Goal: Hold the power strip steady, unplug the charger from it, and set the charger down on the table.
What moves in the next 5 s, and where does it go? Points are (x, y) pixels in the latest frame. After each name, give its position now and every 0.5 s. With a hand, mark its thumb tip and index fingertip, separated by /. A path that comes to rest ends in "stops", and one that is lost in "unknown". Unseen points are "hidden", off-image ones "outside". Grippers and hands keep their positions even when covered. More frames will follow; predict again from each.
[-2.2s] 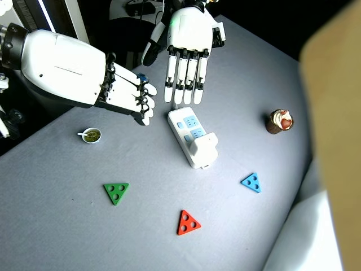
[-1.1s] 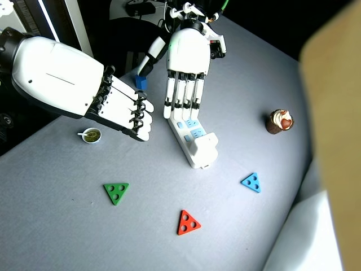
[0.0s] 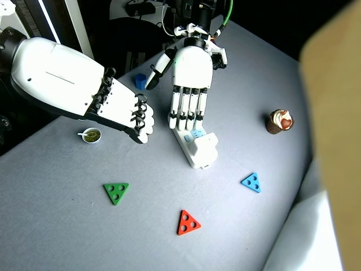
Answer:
left robot hand: (112, 97)/(152, 113) (112, 96)/(150, 113) (107, 102)/(144, 120) (108, 108)/(143, 126) (128, 118)/(165, 137) (143, 138)/(184, 164) (167, 140)/(205, 168) (185, 142)/(220, 170) (191, 140)/(224, 167) (194, 140)/(223, 162) (194, 141)/(215, 156)

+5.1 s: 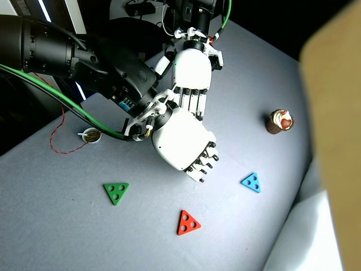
white charger plug: (202, 143) (201, 144) hidden hidden hidden hidden (164, 146) (157, 141) (148, 140) (143, 139) (143, 139)
left robot hand: (194, 142)/(213, 155) (194, 142)/(209, 153) (195, 142)/(211, 153) (190, 137)/(206, 147) (178, 129)/(196, 137) (163, 138)/(187, 138) (148, 147)/(178, 139) (144, 120)/(184, 125) (123, 115)/(162, 120) (109, 113)/(148, 118) (107, 113)/(146, 121)
right robot hand: (146, 91)/(173, 129) (146, 91)/(173, 129) (146, 91)/(173, 129) (146, 91)/(173, 129) (146, 91)/(173, 129) (146, 91)/(173, 129) (146, 91)/(173, 129) (146, 91)/(173, 129) (146, 89)/(174, 128) (143, 82)/(175, 125) (138, 69)/(177, 119)

